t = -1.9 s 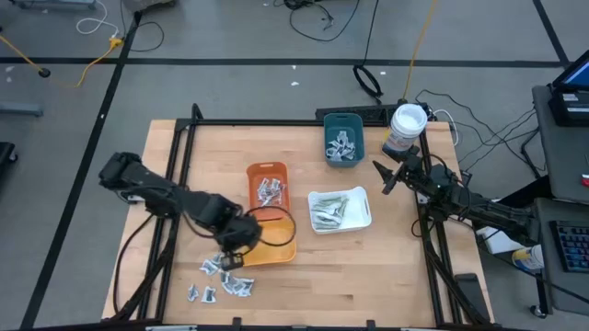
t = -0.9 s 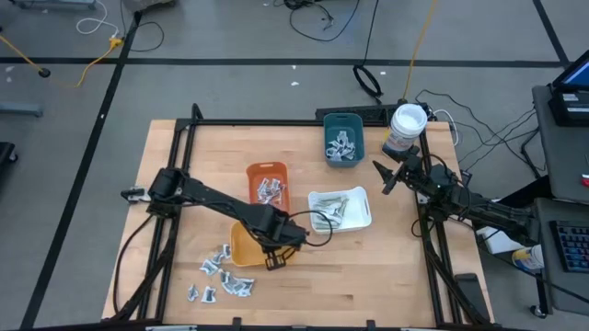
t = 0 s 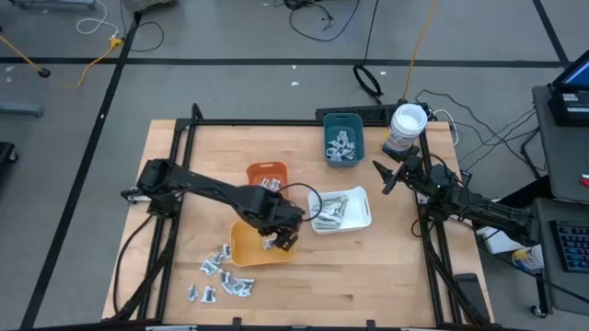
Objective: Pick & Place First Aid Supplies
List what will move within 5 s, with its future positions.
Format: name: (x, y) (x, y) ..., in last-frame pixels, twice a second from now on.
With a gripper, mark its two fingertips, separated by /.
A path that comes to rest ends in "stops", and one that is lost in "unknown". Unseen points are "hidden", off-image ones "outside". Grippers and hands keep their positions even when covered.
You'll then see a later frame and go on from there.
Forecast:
robot's left gripper: (265, 229)/(280, 240) (225, 235)/(239, 243) (202, 242)/(215, 251) (216, 254)/(228, 263) (217, 257)/(221, 261) (207, 255)/(207, 255) (191, 251)/(191, 251) (226, 251)/(227, 251) (254, 241)/(254, 242) (262, 240)/(263, 243) (260, 236)/(265, 253)

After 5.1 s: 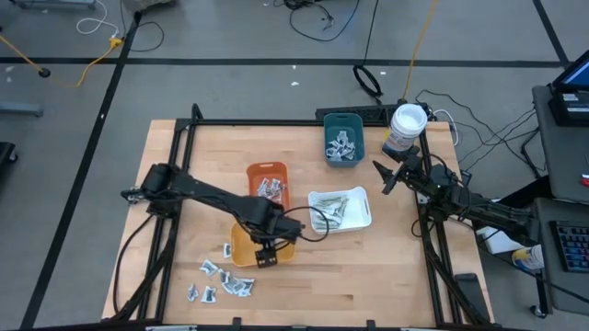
small white packet: (209, 268) (209, 268) (209, 268) (209, 268) (209, 268) hidden (191, 252) hidden hidden hidden hidden
robot's left gripper: (260, 235)/(264, 254) (239, 239)/(236, 260) (204, 243)/(196, 263) (209, 264)/(201, 283) (210, 261)/(203, 276) (206, 269)/(206, 270) (190, 255)/(190, 255) (190, 246)/(190, 247) (236, 244)/(236, 244) (256, 242)/(256, 242) (264, 242)/(266, 247)

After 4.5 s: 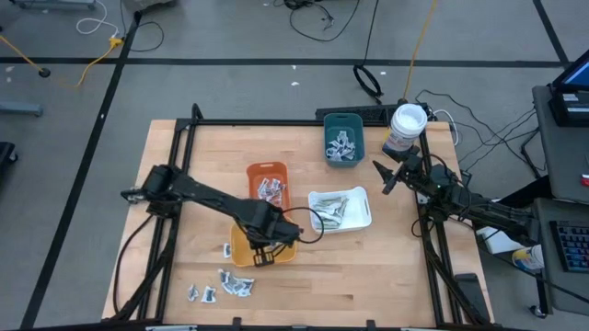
robot's left gripper: (256, 242)/(256, 242) (264, 242)/(266, 247) (260, 238)/(263, 255) (244, 236)/(242, 255) (229, 232)/(225, 251) (229, 239)/(226, 255) (230, 241)/(227, 255) (233, 244)/(230, 259) (231, 250)/(231, 251) (215, 256)/(215, 257) (194, 236)/(194, 237)

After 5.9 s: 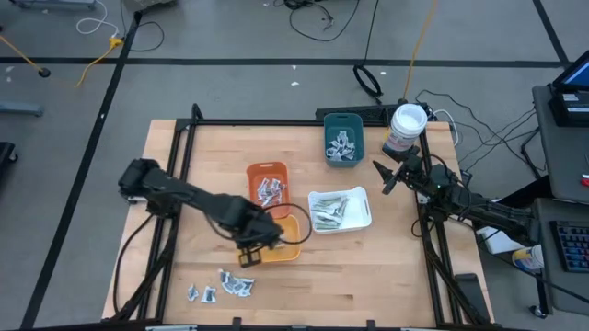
robot's left gripper: (247, 239)/(247, 240) (263, 237)/(264, 240) (262, 233)/(266, 248) (251, 234)/(259, 252) (207, 255)/(216, 269) (188, 270)/(199, 283) (199, 286)/(209, 298) (204, 285)/(211, 296) (205, 285)/(206, 287) (195, 259)/(195, 259) (225, 244)/(225, 244)

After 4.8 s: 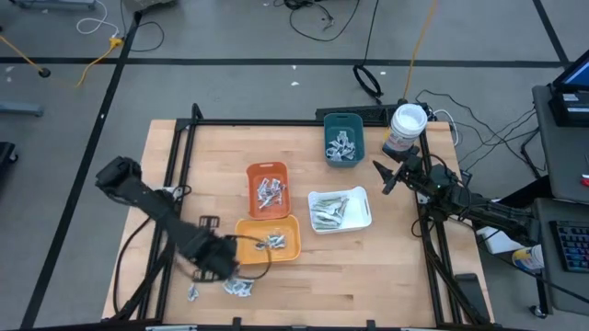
robot's left gripper: (209, 249)/(209, 249) (252, 239)/(252, 239) (276, 237)/(276, 237) (278, 235)/(279, 244) (265, 227)/(274, 246) (230, 250)/(245, 264) (184, 280)/(203, 291) (188, 288)/(204, 298) (190, 289)/(202, 298) (190, 298)/(192, 300) (190, 299)/(190, 299)

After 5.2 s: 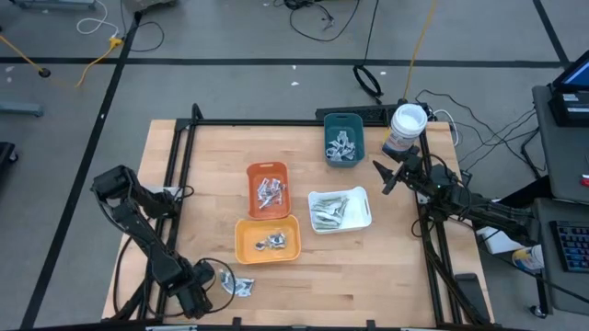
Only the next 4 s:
small white packet: hidden hidden (210, 261) hidden hidden (281, 236) stops
robot's left gripper: (191, 297)/(191, 297) (190, 288)/(190, 288) (209, 265)/(209, 265) (246, 243)/(246, 243) (273, 234)/(273, 235) (262, 225)/(269, 238) (234, 234)/(246, 252) (202, 252)/(219, 262) (212, 264)/(229, 270)

